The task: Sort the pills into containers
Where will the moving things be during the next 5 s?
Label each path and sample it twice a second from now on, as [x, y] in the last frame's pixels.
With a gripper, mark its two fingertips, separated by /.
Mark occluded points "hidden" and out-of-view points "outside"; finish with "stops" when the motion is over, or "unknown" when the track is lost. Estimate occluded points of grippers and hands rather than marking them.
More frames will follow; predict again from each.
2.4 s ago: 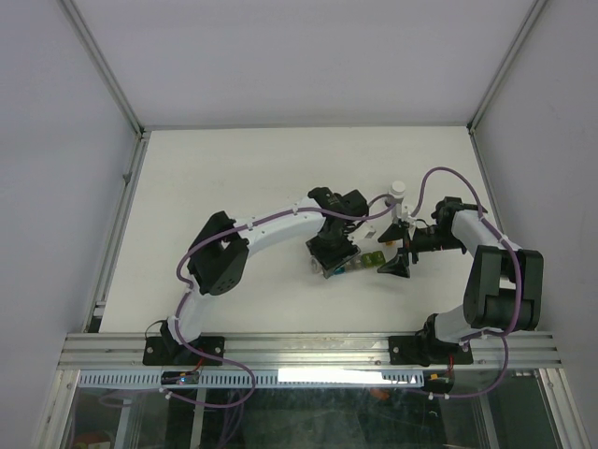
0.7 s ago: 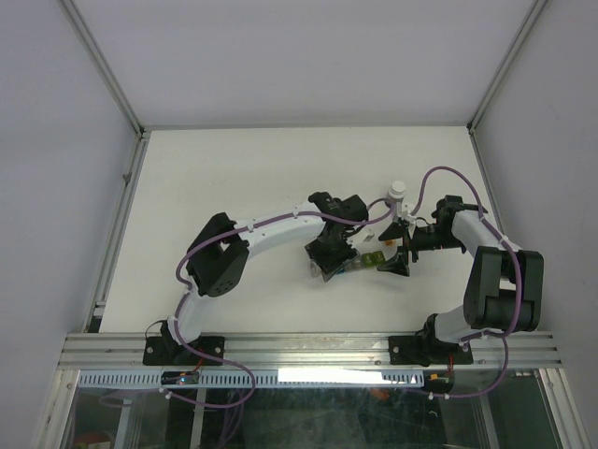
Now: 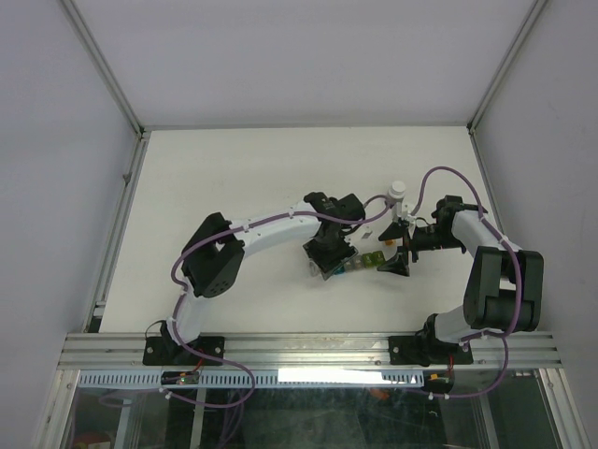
clear pill bottle: [320, 265] [316, 262] [311, 259] [319, 249] [336, 213] [332, 222] [331, 226] [329, 212] [326, 183] [328, 178] [335, 191]
small orange bottle cap: [389, 240] [389, 240] [389, 240] [389, 240] [389, 240] [389, 241] [388, 242] [387, 219] [386, 178] [370, 168] [360, 183]
robot's left gripper: [316, 266]/[326, 279] [321, 258]/[329, 273] [320, 250]/[326, 269] [329, 244]/[334, 266] [345, 196]/[348, 218] [338, 219]/[339, 237] [337, 225]/[337, 242] [337, 226]/[337, 243] [338, 186]/[335, 204] [336, 179]/[336, 194] [341, 194]/[341, 209]
robot's right gripper: [377, 267]/[378, 239] [389, 254]/[391, 224] [395, 237]/[403, 203] [394, 251]/[394, 218] [395, 245]/[390, 220] [389, 245]/[384, 224] [390, 254]/[385, 234] [388, 250]/[386, 239] [383, 179]/[387, 168] [364, 178]/[368, 165] [358, 191]/[360, 179]

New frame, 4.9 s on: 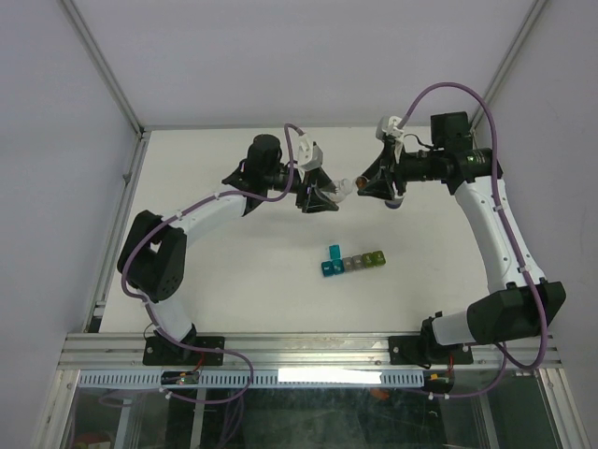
clear pill bottle: [335, 191] [335, 195] [335, 197] [337, 201] [340, 200] [349, 184] [346, 191] [344, 202] [344, 204] [343, 201] [340, 207]
small orange bottle cap: [361, 182] [355, 185] [353, 189] [352, 192] [352, 192] [360, 173] [356, 185] [354, 197] stops
robot's left gripper: [339, 193]/[339, 208] [344, 196]/[343, 212] [345, 196]/[344, 212] [348, 200]/[347, 215] [346, 197]/[351, 212] [354, 179]/[361, 194] [350, 188]/[353, 204] [350, 203]/[348, 219] stops
robot's right gripper: [358, 191]/[361, 178] [354, 193]/[355, 181] [352, 197]/[353, 185] [351, 200]/[352, 186] [349, 196]/[356, 188] [351, 189]/[367, 180] [375, 204]/[387, 173] [361, 217]/[357, 184] [354, 213]/[351, 191] [353, 206]/[351, 190] [352, 209]/[352, 195]

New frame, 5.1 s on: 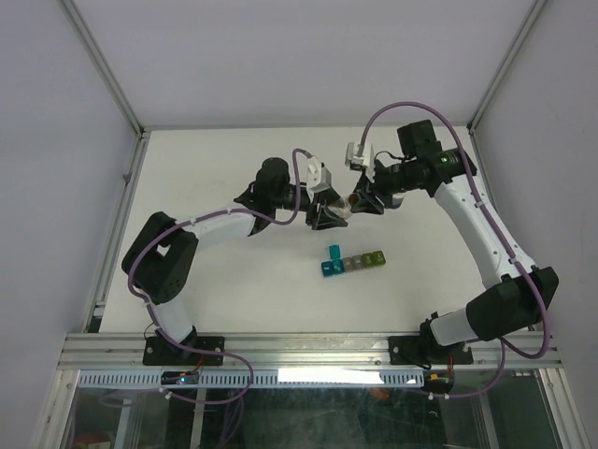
clear pill bottle: [340, 208] [341, 199] [349, 197] [347, 207] [345, 211] [343, 213] [338, 212] [340, 208] [344, 205] [347, 207] [346, 210]
robot's left gripper: [349, 207]/[349, 223] [348, 192]/[352, 208] [351, 195]/[353, 212] [353, 208]/[351, 225] [353, 211]/[350, 227] [352, 211]/[350, 227] [344, 211]/[346, 227] [346, 199]/[349, 215] [349, 205]/[348, 222] [354, 209]/[350, 225] [354, 211]/[350, 227]
robot's right gripper: [351, 209]/[353, 196] [341, 199]/[357, 189] [364, 205]/[377, 178] [363, 220]/[360, 187] [357, 218]/[354, 198] [356, 216]/[354, 201] [348, 215]/[352, 204] [346, 211]/[357, 202] [379, 223]/[383, 188] [364, 226]/[358, 189] [357, 219]/[353, 193]

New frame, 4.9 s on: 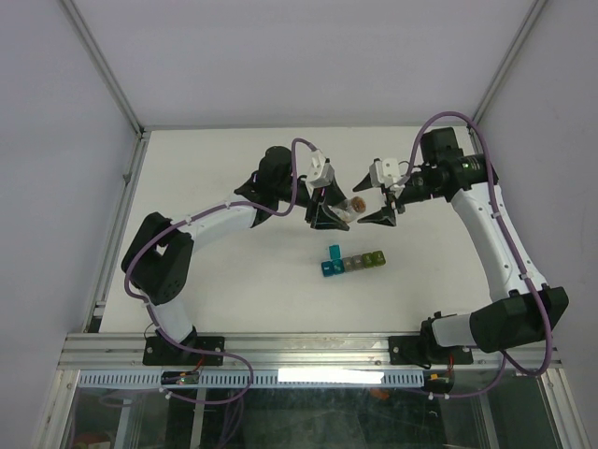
clear pill bottle: [347, 210] [345, 208] [343, 205] [346, 195] [343, 202] [342, 210] [343, 212] [344, 214] [350, 201] [345, 202] [344, 215]
small orange bottle cap: [358, 205] [356, 201] [354, 197] [356, 186] [353, 196] [352, 205] [354, 206] [356, 207] [360, 193] [353, 197] [351, 209]
robot's left gripper: [354, 211]/[350, 227] [354, 211]/[350, 227] [353, 203]/[354, 219] [347, 192]/[354, 208] [348, 198]/[348, 214] [348, 214]/[343, 230] [349, 214]/[343, 230] [351, 213]/[348, 229] [352, 196]/[358, 212] [353, 200]/[351, 217] [353, 219]/[347, 234]
robot's right gripper: [358, 220]/[354, 192] [355, 214]/[353, 196] [355, 205]/[357, 192] [352, 200]/[365, 190] [373, 225]/[379, 190] [360, 229]/[355, 195] [351, 224]/[346, 198] [350, 219]/[350, 204] [355, 216]/[368, 201] [374, 233]/[380, 198] [358, 231]/[354, 198]

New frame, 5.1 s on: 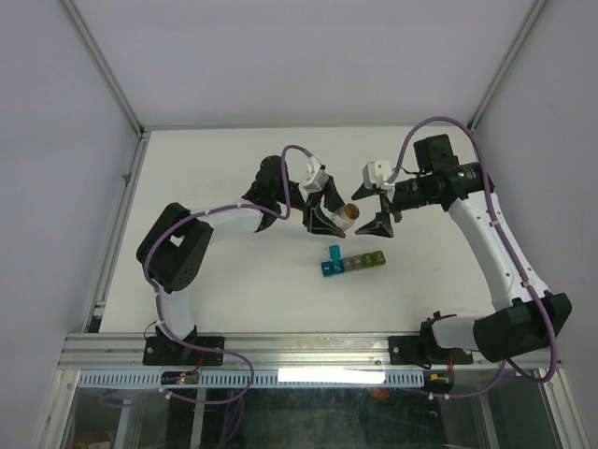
clear pill bottle: [344, 217] [346, 214] [351, 208] [352, 190] [347, 196] [345, 203] [345, 211] [346, 216] [345, 216] [349, 209] [356, 193]
small orange bottle cap: [351, 211] [353, 207] [358, 200] [358, 181] [352, 187] [351, 195] [351, 202] [353, 208] [353, 209] [356, 200] [362, 184]
robot's left gripper: [353, 219]/[346, 235] [354, 218]/[347, 233] [358, 208]/[361, 223] [353, 186]/[361, 200] [355, 194]/[353, 210] [354, 208]/[350, 222] [353, 216]/[348, 229] [355, 221]/[350, 234] [355, 221]/[350, 235] [357, 210]/[359, 225] [354, 190]/[362, 204]
robot's right gripper: [356, 231]/[352, 199] [350, 225]/[348, 205] [353, 211]/[358, 199] [364, 205]/[380, 186] [371, 214]/[377, 181] [360, 227]/[358, 191] [354, 220]/[351, 190] [349, 221]/[347, 199] [351, 223]/[350, 205] [352, 210]/[356, 199] [364, 200]/[382, 184]

